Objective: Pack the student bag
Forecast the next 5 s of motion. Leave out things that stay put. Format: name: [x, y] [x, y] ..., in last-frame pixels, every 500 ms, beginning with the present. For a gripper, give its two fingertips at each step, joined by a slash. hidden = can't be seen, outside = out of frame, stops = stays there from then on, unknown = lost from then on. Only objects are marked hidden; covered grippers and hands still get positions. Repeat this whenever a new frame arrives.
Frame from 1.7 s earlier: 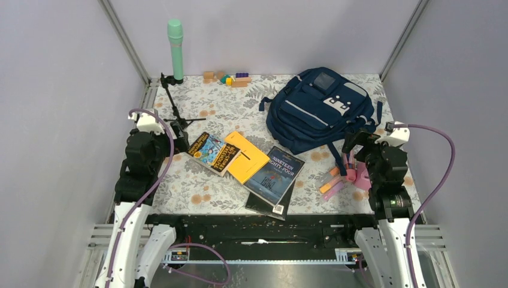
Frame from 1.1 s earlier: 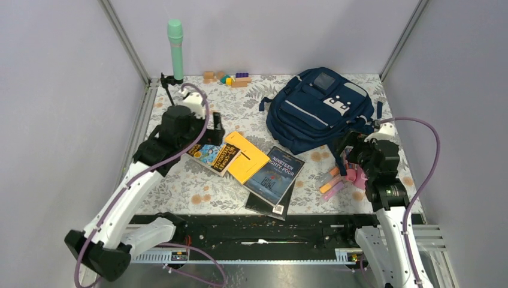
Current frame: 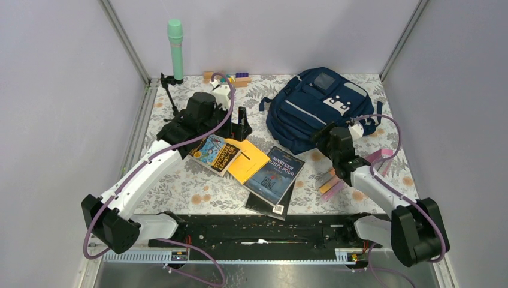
navy blue backpack: [320, 110] [318, 110] [315, 110] [313, 111] [303, 124] [300, 133] [301, 134] [303, 134] [303, 134] [303, 135] [301, 140]
robot's left gripper: [230, 123]/[251, 130] [230, 123]/[251, 130] [229, 123]/[251, 129] [227, 122]/[249, 128] [217, 115]/[239, 121] [214, 114]/[237, 118] [206, 114]/[229, 118] [202, 113]/[225, 116] [203, 114]/[226, 118] [203, 114]/[226, 118] [207, 112]/[228, 123]
robot's right gripper: [313, 133]/[324, 144] [313, 131]/[322, 141] [317, 131]/[317, 131] [310, 115]/[311, 115] [312, 125]/[312, 125] [315, 143]/[332, 146] [303, 134]/[323, 129] [264, 157]/[278, 147] [259, 159]/[271, 149] [265, 152]/[266, 152] [270, 149]/[270, 149]

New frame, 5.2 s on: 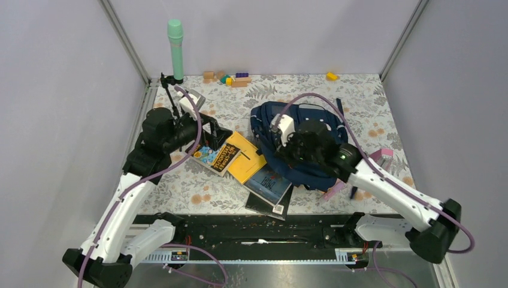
navy blue backpack: [299, 144] [298, 149] [297, 151] [298, 152] [298, 153] [297, 155] [295, 155] [295, 155] [294, 154] [294, 151] [292, 147]
robot's left gripper: [212, 118]/[232, 130] [229, 132]/[246, 146] [246, 140]/[258, 151] [253, 144]/[261, 152] [254, 145]/[261, 152] [256, 148]/[259, 151] [256, 149]/[257, 149] [252, 149]/[253, 149] stops
robot's right gripper: [274, 154]/[274, 154] [276, 162]/[276, 162] [274, 163]/[274, 163] [272, 163]/[272, 163] [271, 165]/[271, 165] [270, 167]/[270, 167] [270, 167]/[270, 167] [272, 166]/[272, 166] [269, 165]/[269, 165] [264, 161]/[264, 161] [255, 153]/[255, 153]

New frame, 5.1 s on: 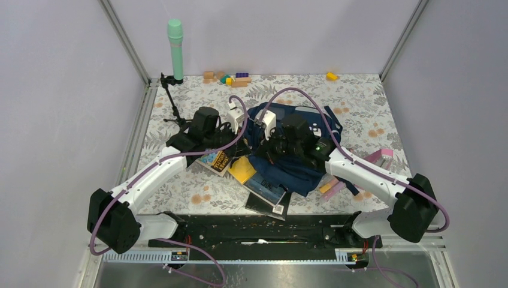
robot's left gripper: [252, 152]/[252, 152] [248, 152]/[248, 152] [241, 151]/[242, 151] [241, 151]/[242, 151] [241, 151]/[242, 151] [241, 150]/[241, 151] [240, 154]/[241, 155] [244, 161]/[245, 161] [249, 166]/[250, 167] [253, 168]/[253, 169] [256, 169]/[257, 170]
robot's right gripper: [255, 152]/[255, 152] [271, 148]/[286, 136] [291, 181]/[306, 173] [285, 189]/[299, 182] [286, 186]/[294, 181] [290, 181]/[290, 181] [290, 182]/[290, 182] [289, 180]/[289, 180] [288, 178]/[288, 178] stops

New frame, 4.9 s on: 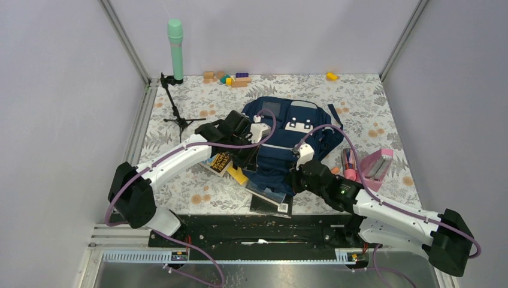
navy blue backpack: [287, 142] [287, 138] [283, 138] [281, 137] stops
robot's left gripper: [256, 170]/[256, 170] [253, 163]/[254, 163] [250, 168]/[251, 168] [253, 169]/[253, 169] [265, 176]/[266, 176] [258, 172]/[275, 176] [228, 158]/[249, 158] [228, 161]/[248, 157] [242, 157]/[246, 157] stops
robot's right gripper: [286, 178]/[286, 178] [285, 171]/[285, 171] [282, 170]/[282, 170] [282, 170]/[282, 170] [288, 168]/[288, 168] [286, 166]/[293, 164] [286, 165]/[303, 160] [263, 172]/[277, 168] [252, 173]/[266, 171] [250, 172]/[264, 169] [255, 172]/[267, 169]

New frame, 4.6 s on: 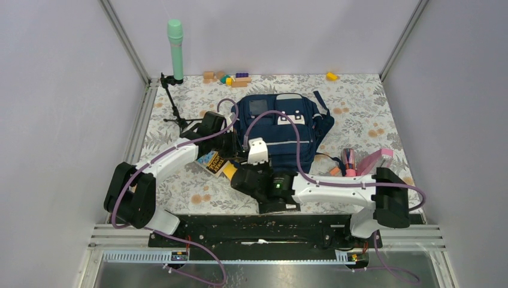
robot's left gripper: [245, 157]/[246, 157] [245, 157]/[246, 157] [245, 157]/[246, 157] [245, 157]/[246, 157] [245, 157]/[246, 157] [243, 156]/[244, 156] [241, 138]/[242, 138] [235, 139]/[235, 139] [231, 139]/[231, 139] [228, 140]/[229, 140] [230, 128]/[247, 143]
robot's right gripper: [248, 170]/[261, 167] [255, 173]/[266, 170] [259, 170]/[268, 168] [260, 168]/[264, 167] [264, 168]/[266, 167] [266, 171]/[268, 170] [267, 165]/[269, 164] [269, 165]/[270, 165] [275, 166]/[277, 166] [279, 167]/[280, 167] [288, 173]/[289, 172]

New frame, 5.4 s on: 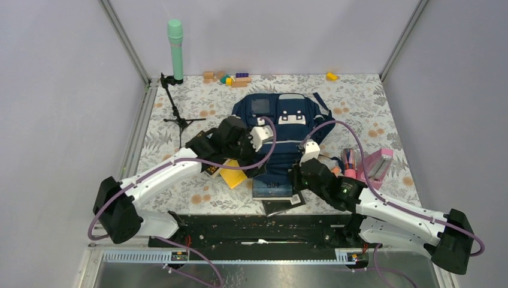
navy blue backpack: [280, 136] [280, 136] [279, 137] [277, 137] [272, 136] [269, 135] [268, 133] [265, 134] [262, 135] [259, 137] [257, 140]
robot's left gripper: [256, 153]/[266, 171] [267, 161]/[273, 172] [271, 165]/[271, 165] [264, 152]/[264, 153] [254, 148]/[254, 148] [250, 145]/[250, 145] [248, 142]/[248, 143] [243, 139]/[244, 139] [242, 140]/[242, 140] [242, 140]/[243, 141] [237, 136]/[237, 137]
robot's right gripper: [289, 175]/[290, 175] [288, 176]/[289, 175] [288, 175]/[289, 175] [288, 162]/[289, 162] [289, 161]/[290, 161] [295, 155]/[296, 155] [301, 149]/[302, 150] [302, 147]/[303, 147] [303, 144]/[304, 144] [302, 142]/[303, 142] [307, 141]/[308, 141]

